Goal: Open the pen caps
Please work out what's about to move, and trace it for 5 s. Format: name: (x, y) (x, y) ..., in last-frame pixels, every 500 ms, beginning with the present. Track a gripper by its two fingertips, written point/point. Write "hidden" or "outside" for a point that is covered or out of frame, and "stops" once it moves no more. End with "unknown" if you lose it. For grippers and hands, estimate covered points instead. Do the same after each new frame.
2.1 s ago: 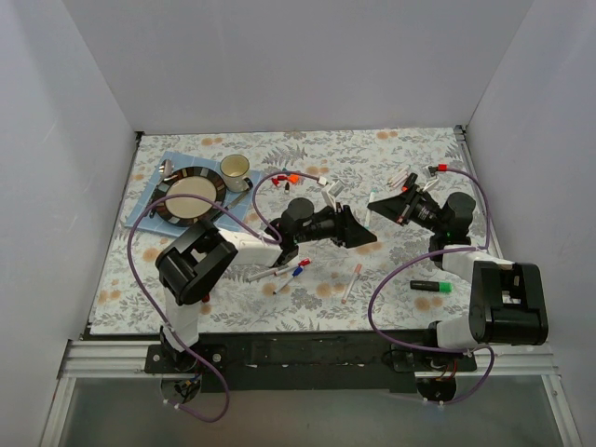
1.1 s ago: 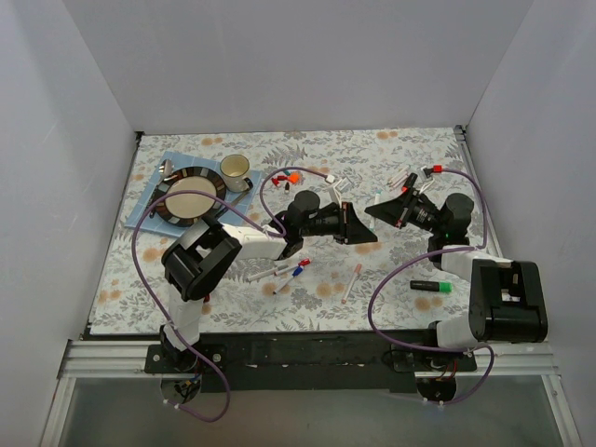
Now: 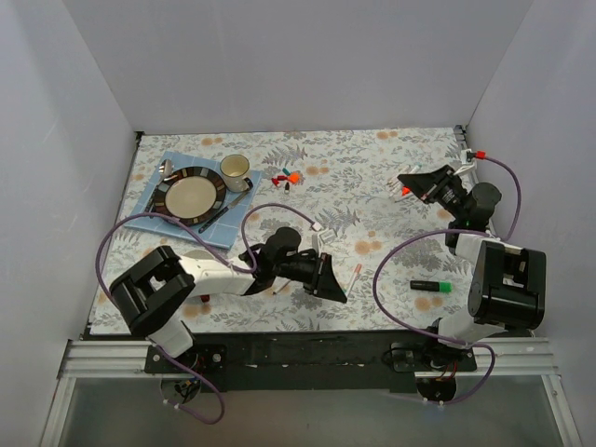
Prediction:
white pen with teal tip: (408, 178) (409, 189) (407, 197) (407, 197) (407, 197) (407, 197) (407, 197) hidden (407, 197) stops
white pen with peach tip: (351, 283) (351, 283) (351, 283) (351, 283) (351, 283) (351, 283) (351, 283) (351, 283) hidden hidden (352, 270)
robot's left gripper: (345, 298)/(346, 298) (321, 252)/(323, 253) (308, 232)/(310, 232) (304, 208)/(307, 208) (285, 190)/(289, 191) (277, 175)/(288, 175) (267, 171)/(296, 173) (245, 202)/(275, 211) (240, 203)/(270, 213) (240, 203)/(270, 213) (247, 205)/(276, 217)
robot's right gripper: (401, 175)/(401, 176) (416, 199)/(416, 200) (417, 202)/(420, 206) (420, 198)/(424, 204) (412, 193)/(414, 196) (412, 191)/(413, 194) (390, 204)/(392, 206) (345, 250)/(344, 222) (355, 296)/(336, 276) (350, 292)/(344, 287) (343, 282)/(343, 282)

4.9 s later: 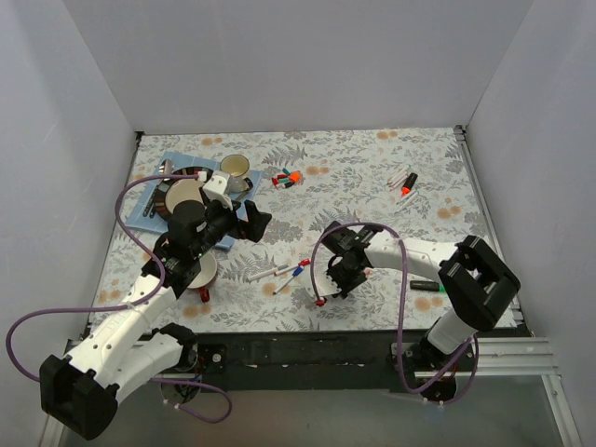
white pen with peach tip: (352, 278) (353, 249) (369, 243) (372, 228) (376, 233) (378, 237) (381, 232) (408, 206) (415, 212) (409, 207) (408, 207)
peach pen cap: (367, 271) (367, 258) (369, 260) (371, 242) hidden hidden hidden hidden hidden hidden hidden
robot's left gripper: (240, 203)/(271, 214) (275, 221)/(296, 232) (327, 264)/(347, 271) (359, 249)/(375, 251) (377, 248)/(378, 248) (379, 259)/(381, 259) (363, 284)/(364, 284) (343, 310)/(345, 310) (320, 268)/(322, 269) (305, 251)/(307, 251) (309, 203)/(312, 203)
robot's right gripper: (345, 288)/(345, 288) (346, 248)/(346, 248) (367, 237)/(367, 237) (373, 223)/(373, 223) (374, 221)/(374, 221) (368, 227)/(368, 228) (375, 218)/(376, 218) (406, 191)/(407, 191) (419, 208)/(420, 209) (417, 197)/(424, 206) (411, 194)/(415, 201)

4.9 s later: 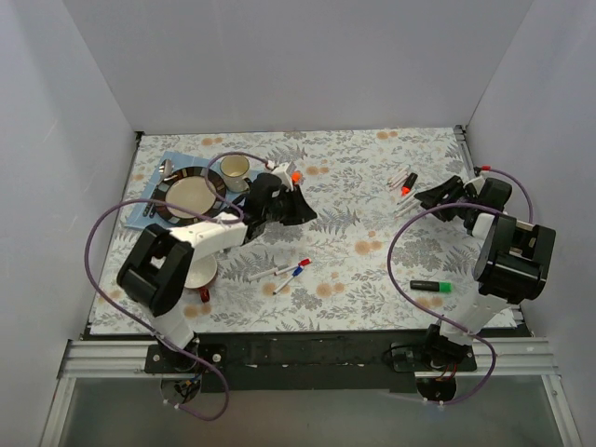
black and green highlighter: (430, 286) (430, 286) (430, 286) (430, 286) (430, 286) (430, 286) (402, 250) (366, 226) stops
green highlighter cap: (445, 287) (445, 287) (445, 287) (445, 287) (445, 287) (445, 287) (414, 255) (367, 238) (364, 235) hidden hidden
robot's left gripper: (311, 214)/(315, 214) (293, 189)/(297, 189) (282, 186)/(293, 186) (262, 174)/(293, 177) (251, 200)/(281, 207) (251, 197)/(280, 206) (268, 204)/(293, 214) (307, 240)/(325, 243) (345, 242)/(364, 241) (358, 242)/(370, 242) (368, 240)/(372, 241)
robot's right gripper: (415, 195)/(421, 203) (407, 196)/(410, 200) (405, 197)/(410, 198) (415, 250)/(420, 231) (413, 292)/(409, 274) (416, 293)/(414, 281) (390, 253)/(391, 251) (361, 208)/(363, 207) (369, 211)/(371, 212) stops

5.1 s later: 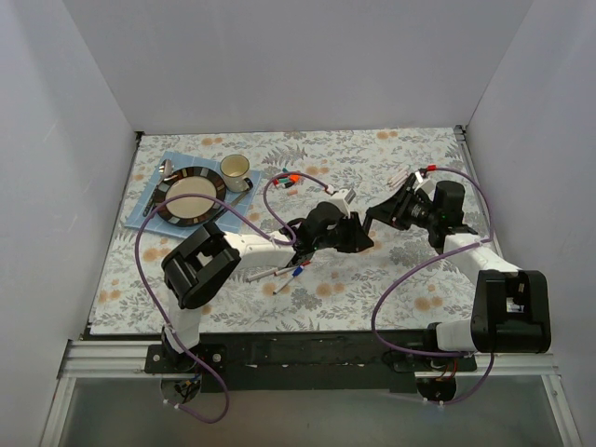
black and green highlighter: (367, 224) (367, 225) (367, 223) (368, 223) (375, 232) (402, 224) (401, 220) (373, 234) (359, 249) stops
green highlighter cap: hidden hidden hidden hidden hidden (392, 231) (388, 228) (363, 245) (352, 262) stops
robot's left gripper: (368, 242)/(372, 242) (370, 243)/(374, 243) (372, 241)/(374, 241) (374, 245)/(376, 245) (378, 250)/(379, 251) (364, 284)/(366, 285) (354, 300)/(356, 302) (336, 251)/(352, 270) (343, 250)/(351, 272) (353, 258)/(358, 271) (362, 265)/(364, 272)
robot's right gripper: (366, 211)/(370, 214) (361, 211)/(367, 215) (358, 219)/(360, 219) (360, 220)/(360, 220) (368, 225)/(368, 224) (394, 224)/(394, 223) (403, 212)/(403, 212) (369, 227)/(370, 226) (354, 244)/(354, 242) stops

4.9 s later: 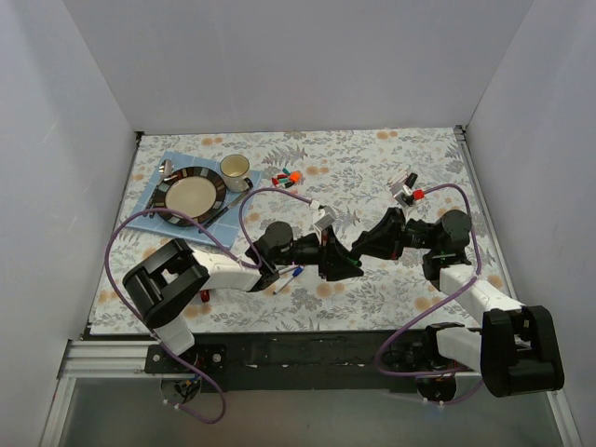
black and green highlighter: (360, 250) (362, 251) (370, 251) (378, 240) (390, 217) (402, 193) (403, 192) (393, 197) hidden (392, 197) (392, 197)
green highlighter cap: (355, 264) hidden hidden (359, 291) hidden hidden hidden hidden hidden hidden (284, 195)
robot's left gripper: (362, 264)/(364, 272) (363, 268)/(364, 270) (372, 277)/(373, 280) (356, 322)/(357, 324) (343, 323)/(344, 326) (310, 247)/(314, 248) (295, 215)/(299, 215) (285, 197)/(290, 196) (273, 196)/(290, 195) (270, 173)/(299, 176) (216, 204)/(250, 208)
robot's right gripper: (352, 247)/(352, 245) (353, 247)/(353, 245) (367, 253)/(367, 252) (381, 223)/(381, 222) (394, 185)/(395, 184) (402, 190)/(404, 191) (401, 191)/(404, 192) (401, 182)/(413, 185) (378, 202)/(388, 194) (333, 279)/(327, 257) (297, 295)/(284, 280)

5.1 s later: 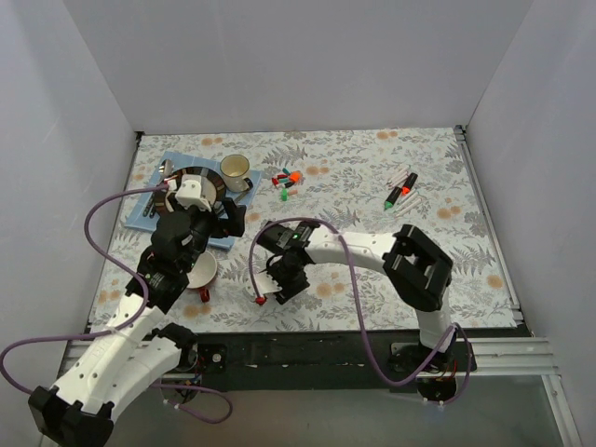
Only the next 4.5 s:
white pen with blue cap: hidden (289, 280) (310, 288) (347, 255) (371, 235) (373, 231) (375, 227) (375, 230) (374, 234) (374, 239)
robot's left gripper: (209, 202)/(244, 205) (201, 200)/(238, 202) (214, 205)/(248, 209) (263, 231)/(284, 236) (317, 257)/(334, 262) (353, 245)/(366, 246) (373, 243)/(381, 244) (378, 248)/(381, 248) (378, 253)/(380, 254) (378, 256)/(380, 256)
robot's right gripper: (292, 296)/(281, 283) (286, 290)/(284, 287) (302, 297)/(302, 297) (340, 239)/(340, 239) (372, 222)/(372, 222) (374, 220)/(374, 220) (375, 220)/(375, 220) (373, 222)/(375, 221) (369, 226)/(370, 226) (370, 227)/(371, 227)

